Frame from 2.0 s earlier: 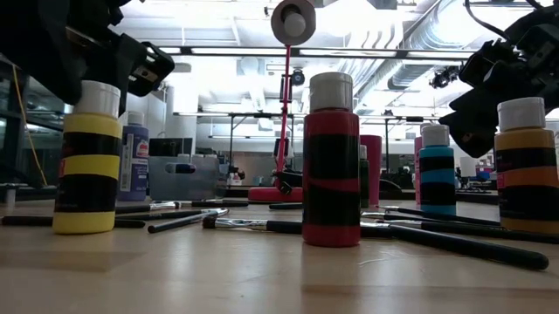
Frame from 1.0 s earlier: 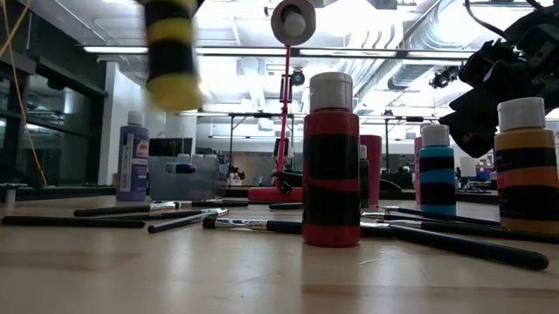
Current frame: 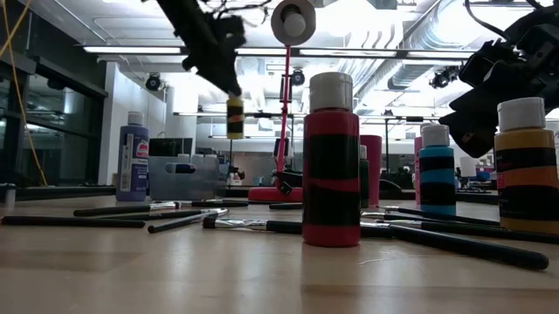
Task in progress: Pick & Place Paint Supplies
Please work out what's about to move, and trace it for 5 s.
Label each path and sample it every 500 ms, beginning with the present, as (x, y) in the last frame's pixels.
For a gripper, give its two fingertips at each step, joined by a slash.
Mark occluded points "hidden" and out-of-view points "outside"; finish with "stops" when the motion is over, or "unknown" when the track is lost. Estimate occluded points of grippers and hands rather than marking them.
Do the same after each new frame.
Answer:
yellow paint bottle with black stripes: (235, 113) (207, 137) (184, 162) (182, 170) (181, 174) stops
robot's left gripper: (231, 94)/(236, 94) (202, 123)/(210, 123) (181, 146)/(190, 146) (176, 155)/(186, 155) (172, 158)/(184, 158) (172, 152)/(189, 154) (199, 115)/(210, 119) (248, 72)/(230, 70) (294, 26)/(256, 15) (328, 81)/(296, 64) (336, 85)/(309, 66)

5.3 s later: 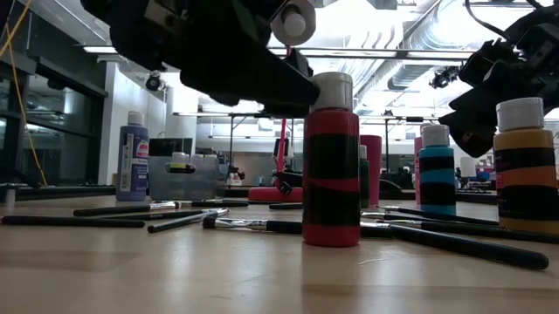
red paint bottle with black stripes: (331, 160) (331, 160) (331, 160) (332, 160) (323, 100) (273, 106) (213, 133) (201, 158) (195, 168) (193, 173) (190, 175)
robot's left gripper: (350, 92)/(326, 73) (357, 88)/(334, 66) (364, 82)/(342, 60) (359, 83)/(346, 70) (346, 40)/(337, 24) (264, 70)/(266, 66) (207, 108)/(214, 108) (201, 141)/(209, 142) (194, 149)/(202, 149) (190, 157)/(198, 158) (189, 154)/(197, 155)

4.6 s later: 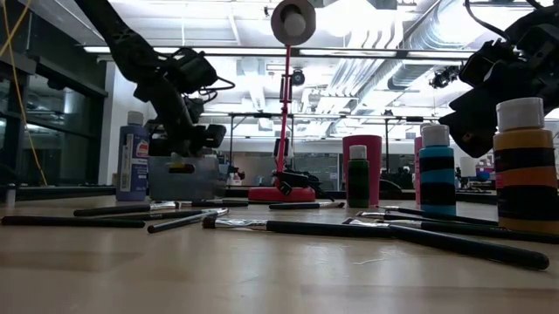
robot's left gripper: (189, 157)/(198, 158) (189, 155)/(198, 156) (189, 158)/(206, 160) (197, 146)/(213, 151) (233, 109)/(239, 112) (217, 66)/(217, 66) (167, 30)/(167, 30) (144, 32)/(144, 32) (143, 38)/(143, 38) (145, 47)/(145, 47) (145, 46)/(145, 46)
robot's right gripper: (449, 110)/(441, 123) (449, 110)/(441, 123) (449, 110)/(441, 123) (449, 110)/(441, 123) (449, 110)/(441, 123) (449, 110)/(441, 123) (449, 110)/(441, 123) (449, 110)/(441, 123) (441, 114)/(434, 126) (430, 113)/(428, 126) (425, 138)/(422, 147)

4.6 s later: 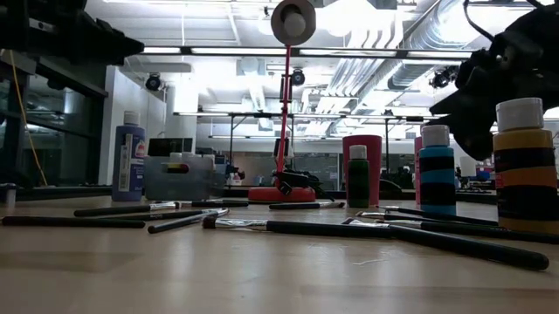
dark green paint bottle: (358, 177) (358, 177) (358, 177) (358, 177) (358, 177) (358, 177) (356, 176) (356, 174) (331, 121) (309, 78) (307, 70)
robot's left gripper: (145, 46)/(145, 46) (145, 46)/(145, 46) (146, 47)/(146, 47) (146, 48)/(146, 48) (146, 50)/(146, 50) (145, 52)/(145, 52) (146, 52)/(146, 52) (152, 50)/(152, 50) (185, 32)/(184, 29) (249, 30)/(253, 28) (298, 41)/(304, 38)
robot's right gripper: (429, 115)/(427, 127) (422, 142)/(420, 152) (402, 143)/(402, 154) (385, 161)/(387, 168) (360, 173)/(367, 176) (352, 184)/(360, 185) (354, 183)/(357, 184) (354, 180)/(357, 181) (342, 141)/(343, 143) (305, 77)/(308, 82) (303, 70)/(306, 76)

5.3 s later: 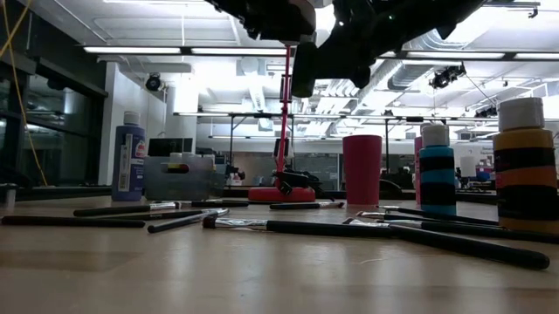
dark green paint bottle: (305, 65) (301, 60) (292, 63) (261, 85) (221, 127) (211, 147) (210, 155) (209, 163) (208, 170) (208, 175) (208, 175)
robot's left gripper: (305, 36)/(311, 29) (305, 36)/(311, 28) (306, 35)/(310, 30) (267, 67)/(273, 67) (218, 114)/(227, 115) (211, 129)/(219, 130) (207, 147)/(216, 149) (205, 147)/(214, 148) (207, 150)/(215, 152) (206, 156)/(217, 158) (207, 149)/(222, 152)
robot's right gripper: (303, 69)/(305, 75) (298, 55)/(300, 62) (299, 57)/(300, 64) (315, 74)/(322, 90) (319, 70)/(326, 86) (319, 75)/(328, 88) (319, 80)/(330, 92) stops

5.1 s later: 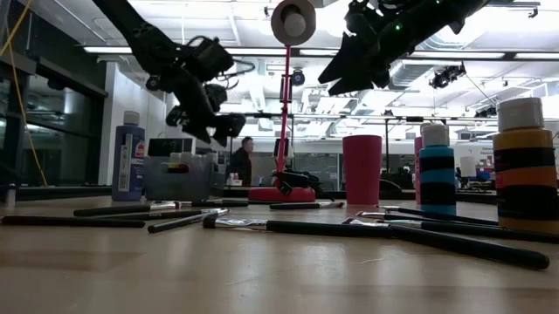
turquoise paint bottle with black stripes: (437, 172) (437, 172) (437, 172) (437, 172) (437, 172) (437, 172) (433, 170) (425, 160) (369, 109) (321, 59) (313, 67)
robot's left gripper: (209, 141)/(223, 144) (211, 118)/(219, 119) (224, 104)/(226, 105) (227, 105)/(229, 105) (227, 105)/(229, 106) (226, 106)/(228, 106) (226, 106)/(229, 106) (242, 98)/(244, 98) (267, 68)/(270, 57) (285, 52)/(288, 36) (300, 47)/(304, 28)
robot's right gripper: (320, 82)/(331, 93) (325, 88)/(335, 99) (420, 122)/(418, 132) (460, 154)/(438, 166) (461, 190)/(434, 194) (444, 210)/(427, 212) (438, 208)/(429, 210) (429, 195)/(423, 200) (371, 135)/(369, 141) (315, 80)/(315, 88) (307, 91)/(308, 98)

